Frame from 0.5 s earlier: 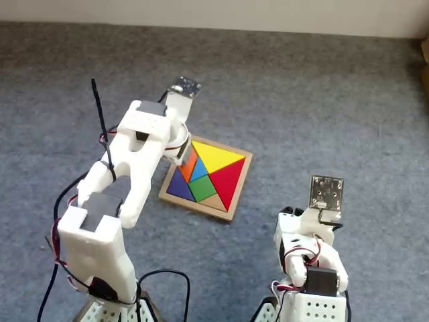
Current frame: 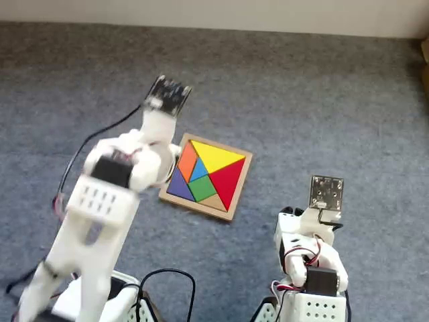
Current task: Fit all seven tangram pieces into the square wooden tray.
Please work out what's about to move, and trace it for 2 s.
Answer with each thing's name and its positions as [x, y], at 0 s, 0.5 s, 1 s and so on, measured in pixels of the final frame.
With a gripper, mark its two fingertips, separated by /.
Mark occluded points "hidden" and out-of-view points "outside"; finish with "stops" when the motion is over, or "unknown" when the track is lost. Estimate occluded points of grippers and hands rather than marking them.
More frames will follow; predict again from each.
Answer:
left gripper: [168, 170]/[162, 168] [126, 196]/[119, 195] [121, 208]/[114, 207] [120, 219]/[112, 218] [121, 230]/[113, 229]
right gripper: [298, 210]/[289, 209] [296, 215]/[288, 213] [295, 221]/[288, 219] [294, 229]/[287, 227] [294, 229]/[287, 227]

